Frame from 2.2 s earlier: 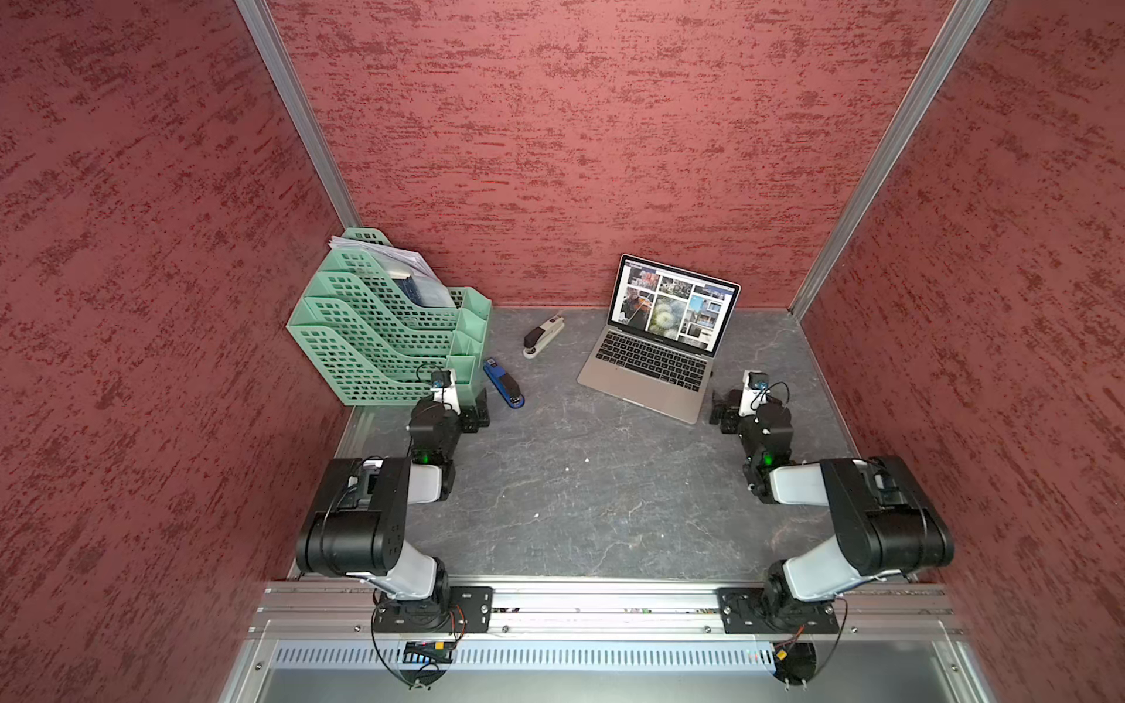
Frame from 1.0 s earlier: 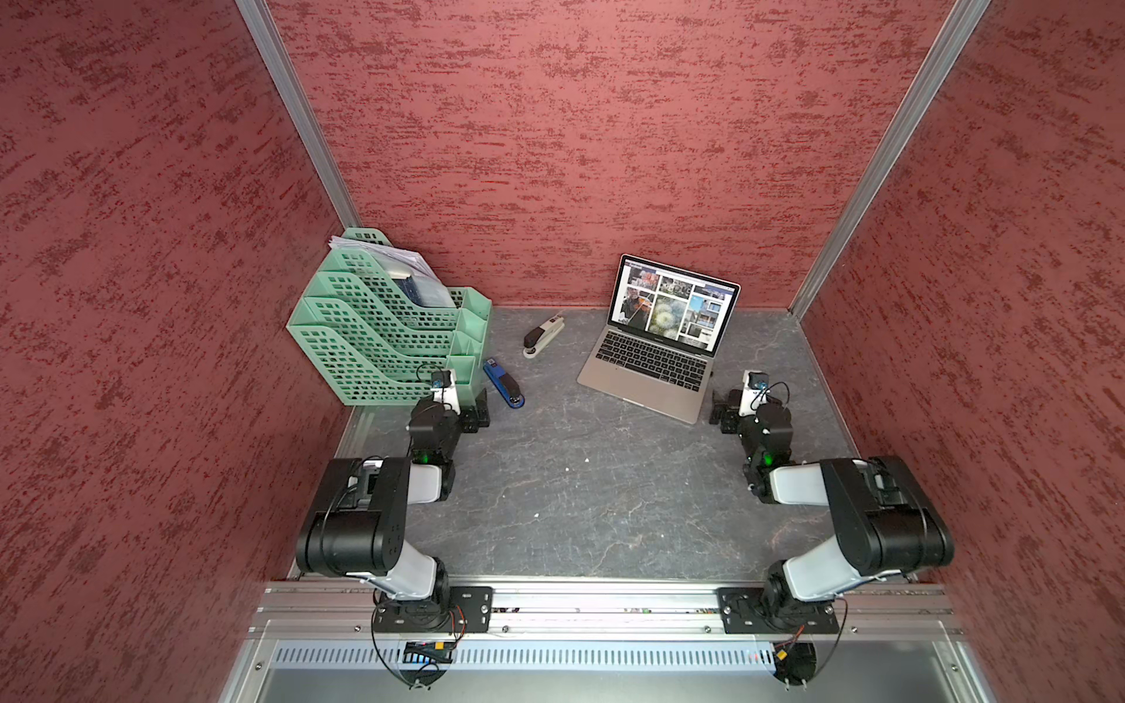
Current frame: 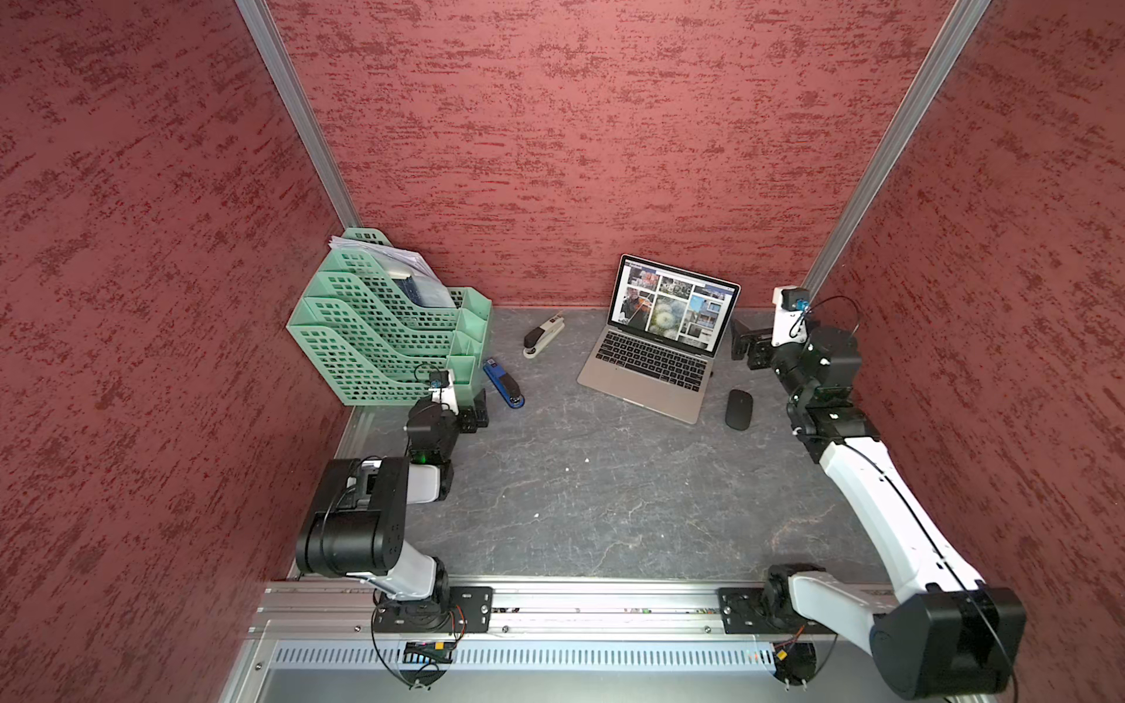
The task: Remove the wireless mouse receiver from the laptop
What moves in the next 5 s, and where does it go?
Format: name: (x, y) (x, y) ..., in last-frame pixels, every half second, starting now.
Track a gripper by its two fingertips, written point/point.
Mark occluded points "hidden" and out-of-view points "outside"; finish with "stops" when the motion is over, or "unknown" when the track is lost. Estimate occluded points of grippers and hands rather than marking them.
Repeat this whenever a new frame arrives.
black wireless mouse: (738, 409) (738, 409) (738, 409) (738, 409) (738, 409) (738, 409) (738, 409) (695, 402) (633, 390) (611, 396) (601, 397)
robot's left gripper: (442, 391)/(483, 391) (413, 318)/(460, 311) (435, 331)/(476, 329) (440, 352)/(481, 343) (438, 354)/(479, 343) (445, 356)/(486, 345) (455, 359)/(496, 348) (490, 353)/(526, 336) (557, 398)/(584, 373) (574, 397)/(599, 373) (590, 394)/(612, 372)
robot's right gripper: (732, 320)/(782, 313) (742, 354)/(788, 360) (720, 429)/(763, 443) (721, 425)/(762, 438) (718, 412)/(756, 423) (720, 415)/(749, 424) (722, 417)/(747, 424) (683, 400)/(708, 396) (633, 417)/(653, 403) (612, 424)/(629, 408) (607, 424)/(623, 408)

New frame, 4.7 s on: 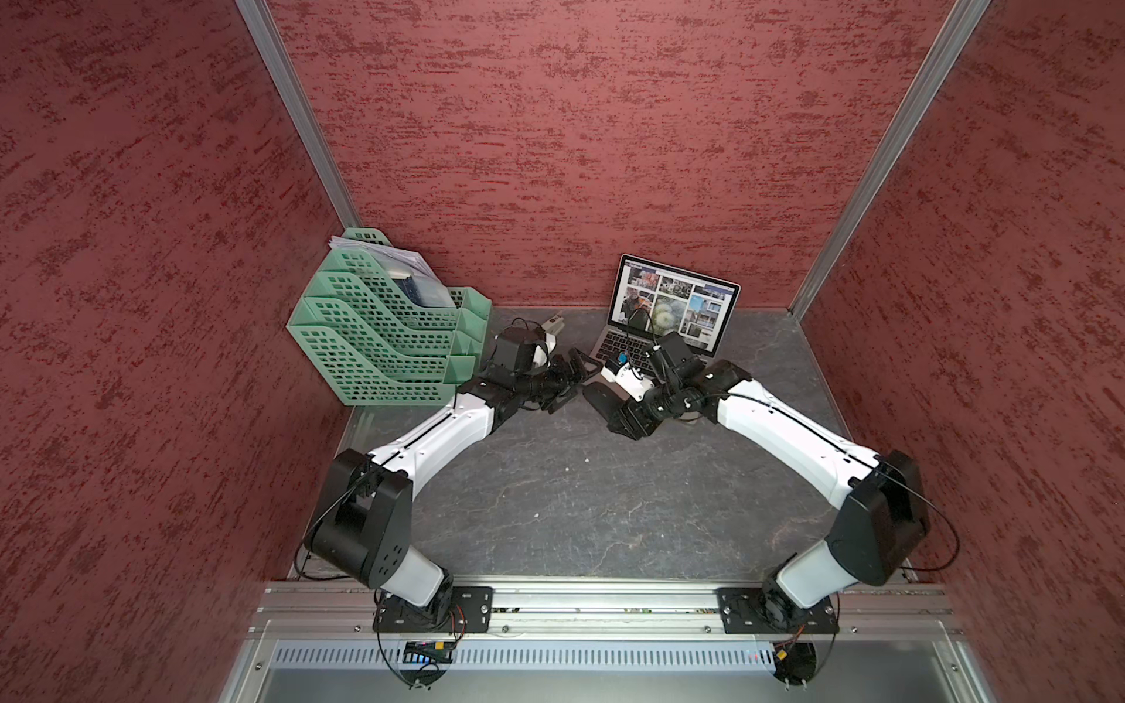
robot's left gripper: (578, 391)/(603, 367) (593, 392)/(610, 374) (595, 397)/(609, 383) (597, 399)/(607, 388) (595, 399)/(603, 392) (590, 387)/(598, 379) (593, 408)/(600, 398) stops
robot's right gripper: (609, 428)/(625, 411) (606, 424)/(622, 407) (604, 421)/(620, 405) (602, 418)/(618, 402) (599, 422)/(621, 399) (595, 440)/(615, 402) (589, 425)/(608, 390) (591, 423)/(608, 393) (592, 419)/(605, 396) stops

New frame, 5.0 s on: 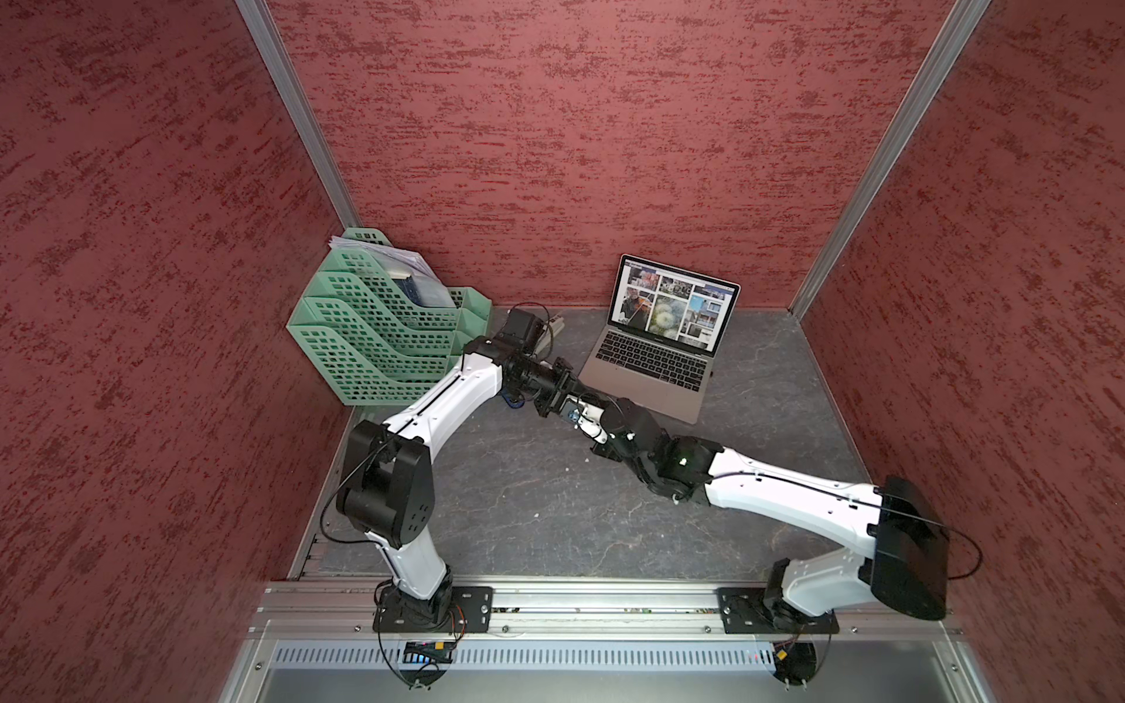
black wireless mouse: (580, 395) (580, 399) (591, 439) (601, 491) (599, 505) (603, 511) stops
robot's left gripper: (591, 411)/(598, 399) (583, 425)/(608, 385) (517, 412)/(549, 383) (487, 381)/(530, 370) (498, 381)/(541, 373) (503, 384)/(545, 376) (507, 385)/(549, 377) (540, 347)/(575, 333) (589, 325)/(590, 325) (583, 332)/(583, 331) (594, 349)/(594, 348)
robot's right gripper: (595, 413)/(602, 401) (594, 414)/(601, 402) (600, 451)/(608, 440) (600, 500)/(609, 499) (603, 512)/(611, 512) (605, 518)/(624, 517) (606, 504)/(641, 501) (682, 403)/(715, 413) (723, 376)/(724, 377) (727, 371)/(728, 371) (733, 353)/(734, 354)

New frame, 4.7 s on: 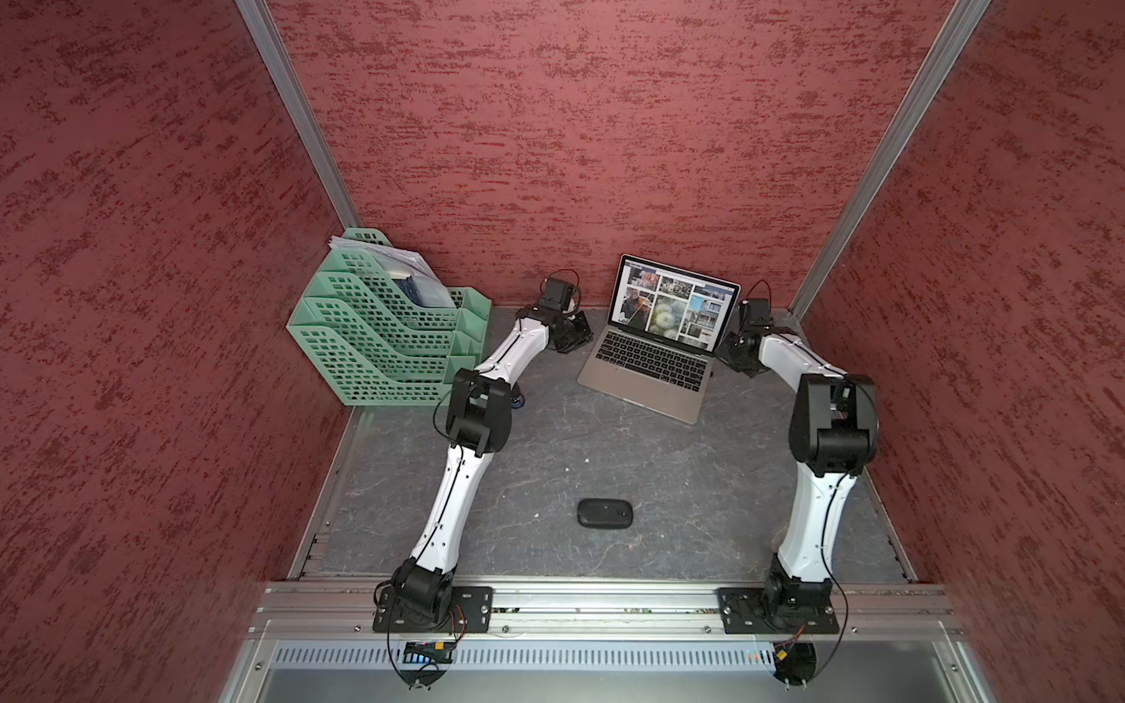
open silver laptop: (659, 341) (659, 341) (659, 341) (659, 340) (659, 339) (657, 339) (655, 338) (647, 337) (632, 347) (623, 363) (622, 372)
small black USB receiver: (712, 373) (712, 373) (712, 372) (713, 370) (713, 368) (711, 367) (709, 367) (703, 362) (689, 362) (682, 374) (682, 385)
robot's left gripper: (592, 338)/(592, 337) (576, 358)/(577, 357) (578, 358)/(578, 358) (582, 386)/(583, 386) (597, 400)/(597, 400) (550, 381)/(550, 381) (576, 369)/(577, 368) (580, 371)/(581, 371) (570, 385)/(571, 385) (559, 394)/(559, 394) (557, 395)/(557, 395)
robot's right gripper: (732, 359)/(733, 360) (729, 354)/(730, 355) (724, 354)/(724, 355) (720, 352)/(720, 353) (715, 352)/(716, 353) (715, 352)/(716, 353) (713, 351)/(714, 351) (704, 343)/(705, 344) (684, 344)/(685, 345) (676, 361)/(676, 361) (677, 370)/(678, 370)

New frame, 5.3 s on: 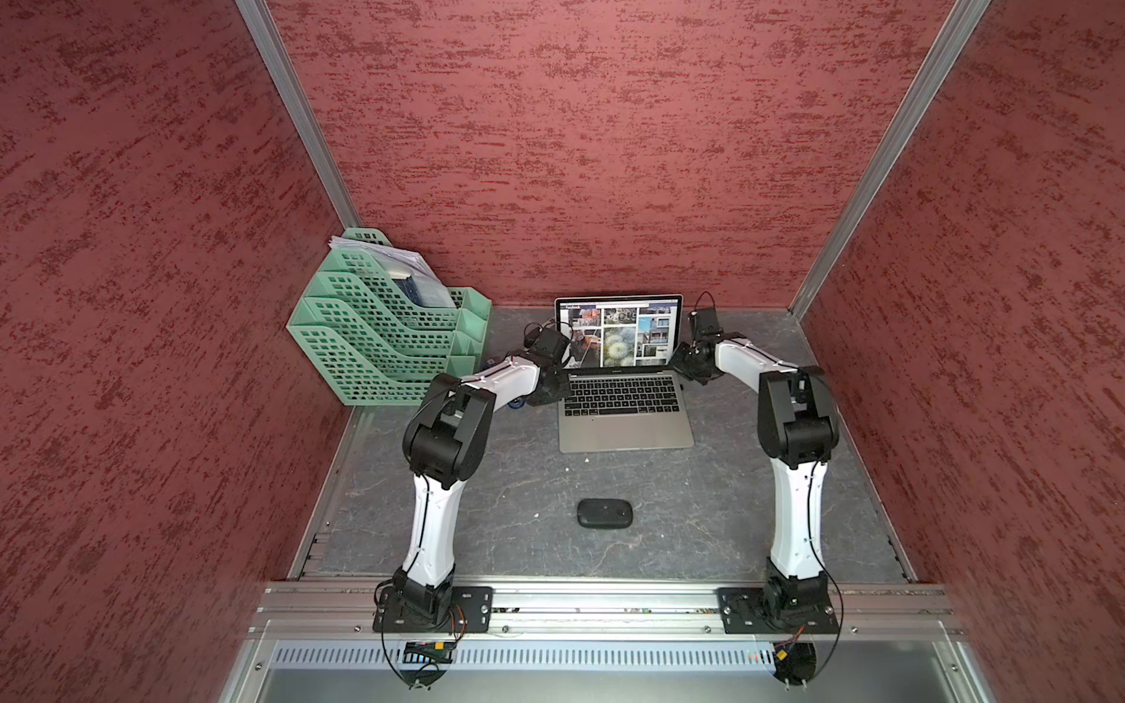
robot's left gripper: (556, 395)/(557, 395) (559, 390)/(560, 390) (541, 362)/(564, 359) (519, 393)/(547, 388) (515, 391)/(548, 385) (513, 392)/(548, 384) (516, 394)/(550, 387) (515, 395)/(555, 386) (497, 350)/(539, 340) (523, 364)/(561, 356) (535, 385)/(574, 372)
robot's right gripper: (677, 370)/(678, 370) (668, 378)/(668, 378) (681, 347)/(697, 350) (711, 428)/(712, 428) (702, 419)/(704, 420) (694, 411)/(695, 411) (687, 411)/(688, 412) (682, 411)/(683, 412) (675, 342)/(718, 323) (678, 394)/(684, 362) (692, 403)/(692, 379)

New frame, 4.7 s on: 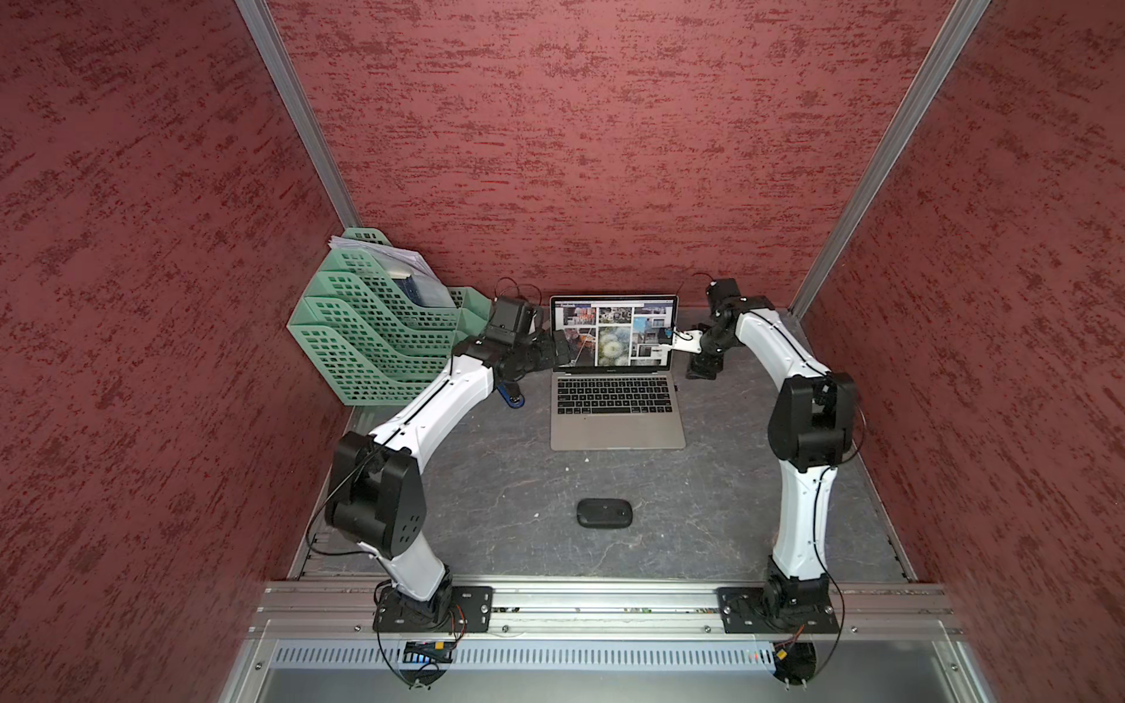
robot's left gripper: (531, 360)/(570, 349) (531, 404)/(569, 389) (527, 430)/(564, 421) stops
robot's right gripper: (690, 377)/(693, 350) (687, 400)/(686, 375) (678, 395)/(676, 370) (676, 394)/(674, 372) (678, 397)/(675, 380) (678, 395)/(675, 379) (679, 395)/(676, 380) (679, 395)/(678, 385) (679, 394)/(679, 389) (682, 393)/(681, 387) (697, 393)/(697, 388)

